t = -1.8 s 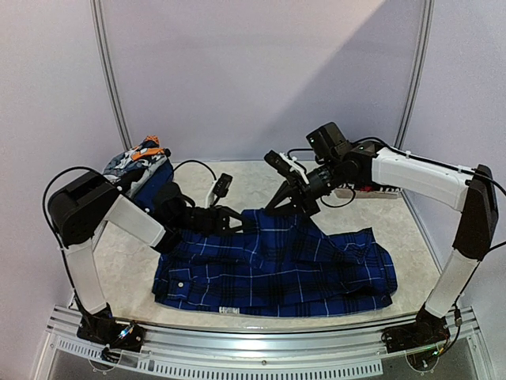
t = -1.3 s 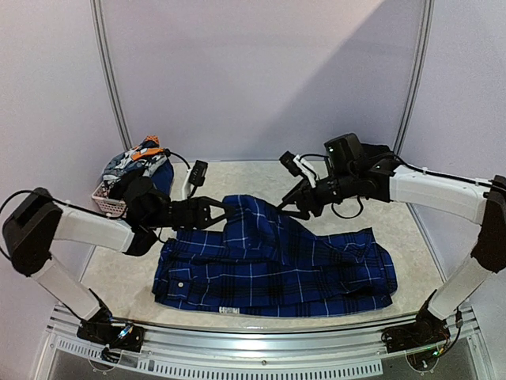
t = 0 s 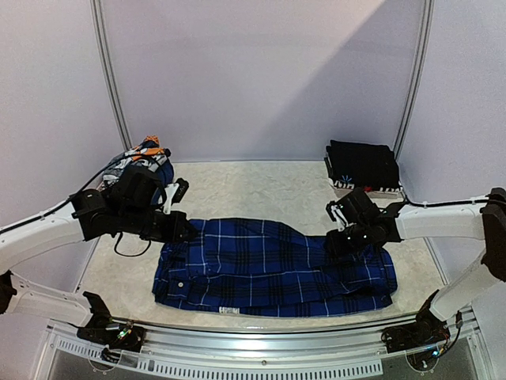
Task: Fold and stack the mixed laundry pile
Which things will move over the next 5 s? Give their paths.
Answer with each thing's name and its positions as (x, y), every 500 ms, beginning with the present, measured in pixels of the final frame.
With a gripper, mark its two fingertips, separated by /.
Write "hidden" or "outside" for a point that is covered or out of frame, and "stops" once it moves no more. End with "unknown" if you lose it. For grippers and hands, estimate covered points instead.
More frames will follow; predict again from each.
blue plaid shirt: (273, 271) (272, 270) (273, 272) (274, 274) (272, 274) (270, 274) (270, 272) (265, 269) (252, 264) (242, 262) (248, 259)
robot's left gripper: (198, 235)/(198, 235) (196, 223)/(196, 223) (189, 233)/(189, 233) (185, 245)/(185, 245) (182, 253)/(182, 253) (183, 253)/(183, 253) (175, 250)/(184, 251) (186, 232)/(203, 238) (203, 243)/(218, 248) (201, 249)/(215, 254) (210, 250)/(224, 253)
robot's right gripper: (325, 247)/(335, 245) (333, 260)/(343, 259) (335, 250)/(345, 251) (339, 242)/(349, 243) (350, 252)/(358, 254) (349, 253)/(356, 255) (348, 251)/(355, 253) (344, 247)/(351, 249) (323, 226)/(329, 228) (301, 215)/(305, 216) (293, 203)/(296, 204)

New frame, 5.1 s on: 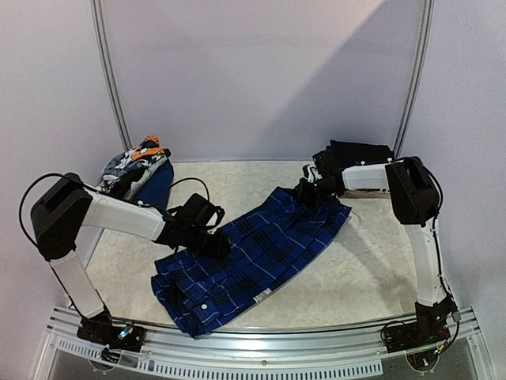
blue plaid shirt: (251, 257) (283, 264) (298, 267) (299, 268) (299, 268) (299, 268) (298, 268) (298, 268) (278, 261) (264, 249) (263, 248)
robot's left gripper: (218, 252)/(231, 253) (260, 259)/(271, 260) (272, 275)/(284, 277) (249, 231)/(263, 237) (257, 205)/(269, 209) (261, 209)/(271, 211) (270, 211)/(275, 211) (271, 212)/(271, 212) (248, 206)/(248, 206) (230, 197)/(230, 197) (215, 197)/(227, 195)
robot's right gripper: (292, 199)/(295, 201) (284, 188)/(287, 190) (281, 183)/(285, 185) (273, 183)/(278, 185) (288, 152)/(297, 155) (311, 179)/(323, 181) (316, 184)/(329, 186) (318, 185)/(331, 186) (318, 184)/(331, 186) (314, 189)/(327, 191) (310, 197)/(324, 198)

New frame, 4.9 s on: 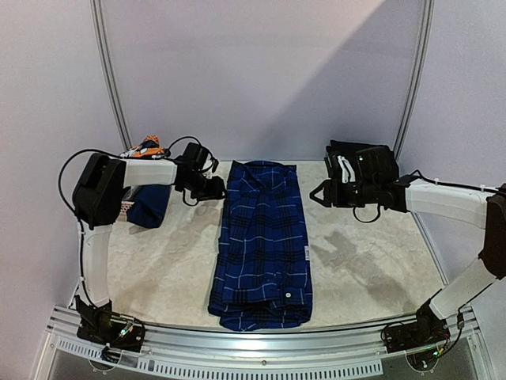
blue plaid shirt: (263, 248) (263, 248) (263, 248) (263, 248) (263, 248) (263, 248) (262, 248) (263, 248) (265, 249) (266, 243) (266, 231)
robot's left gripper: (216, 197)/(227, 196) (195, 199)/(223, 202) (187, 215)/(214, 221) (194, 250)/(217, 257) (201, 271)/(221, 278) (205, 288)/(223, 297) (209, 293)/(225, 301) (218, 299)/(222, 301) (227, 299)/(227, 299) (234, 281)/(234, 281) (231, 258)/(231, 258)
robot's right gripper: (310, 196)/(324, 197) (313, 208)/(327, 208) (313, 217)/(328, 218) (304, 237)/(321, 237) (298, 271)/(315, 269) (295, 298)/(309, 297) (295, 304)/(305, 303) (301, 307)/(302, 307) (307, 304)/(307, 304) (308, 288)/(308, 288) (307, 262)/(307, 262)

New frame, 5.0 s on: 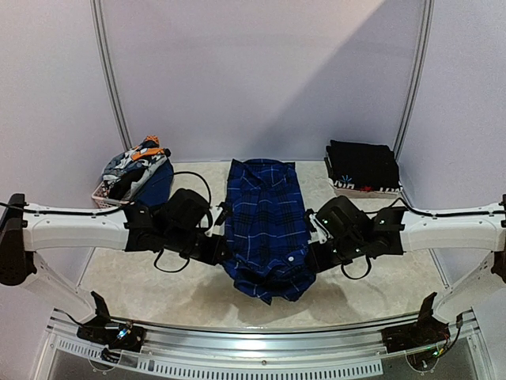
blue plaid shirt: (266, 230) (266, 216) (266, 206) (266, 201) (267, 196) (267, 193) (265, 192) (264, 192) (264, 192) (264, 194) (264, 198)
robot's left gripper: (231, 255)/(231, 255) (230, 225)/(230, 225) (226, 206)/(226, 206) (229, 198)/(229, 198) (230, 194)/(230, 194) (229, 199)/(229, 199) (224, 191)/(234, 191) (217, 178)/(232, 179) (258, 201)/(268, 203) (260, 218)/(268, 220) (259, 224)/(266, 227)
robot's right gripper: (306, 261)/(307, 260) (302, 230)/(302, 230) (301, 208)/(301, 208) (299, 201)/(299, 201) (299, 197)/(299, 197) (296, 196)/(297, 196) (291, 181)/(303, 183) (292, 171)/(308, 173) (294, 202)/(309, 202) (299, 204)/(313, 203) (299, 206)/(314, 206)

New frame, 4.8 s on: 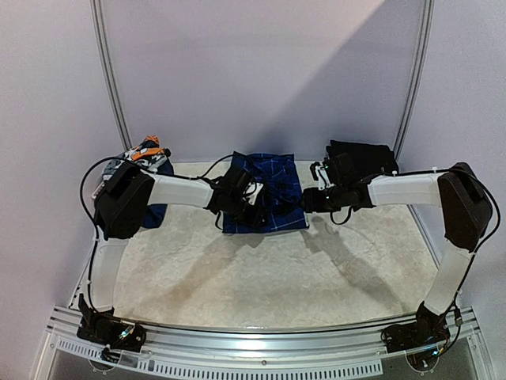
blue plaid shirt: (264, 195) (263, 206) (260, 214) stops
robot's left gripper: (259, 222)/(267, 224) (256, 237)/(262, 239) (250, 250)/(258, 254) (250, 250)/(258, 253) (251, 250)/(258, 253) (251, 251)/(258, 254) (240, 232)/(256, 239) (221, 236)/(233, 240) (228, 242)/(238, 245) (236, 223)/(246, 225) (238, 206)/(247, 208)
robot's right gripper: (299, 204)/(313, 204) (297, 211)/(311, 210) (266, 237)/(279, 232) (259, 248)/(271, 244) (262, 226)/(274, 224) (265, 201)/(277, 199) (271, 194)/(285, 193) (285, 204)/(301, 203) (254, 233)/(261, 231) (259, 249)/(266, 248) (263, 249)/(271, 247)

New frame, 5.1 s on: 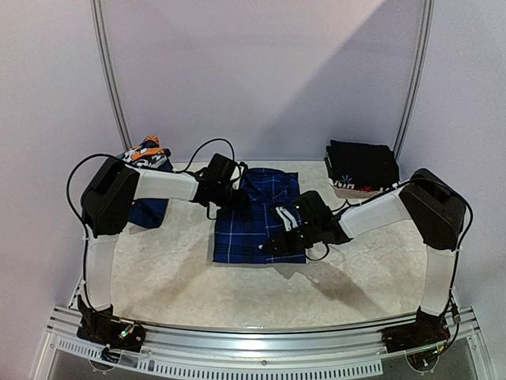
blue plaid shirt: (262, 217) (262, 218) (262, 218) (265, 218) (268, 219) (268, 219) (268, 219) (268, 219) (269, 219) (274, 218) (276, 218)
robot's left gripper: (239, 200)/(248, 202) (231, 191)/(243, 194) (222, 203)/(235, 207) (229, 216)/(241, 220) (231, 217)/(244, 223) (213, 227)/(231, 236) (210, 225)/(230, 229) (225, 220)/(235, 221) (234, 218)/(234, 218) (242, 208)/(242, 208) (234, 211)/(245, 213)
robot's right gripper: (264, 250)/(272, 248) (258, 236)/(267, 234) (248, 198)/(257, 198) (273, 219)/(283, 219) (284, 215)/(297, 214) (305, 227)/(320, 226) (298, 214)/(311, 214) (297, 214)/(305, 214) (302, 213)/(302, 213) (311, 206)/(311, 206) (314, 222)/(314, 222)

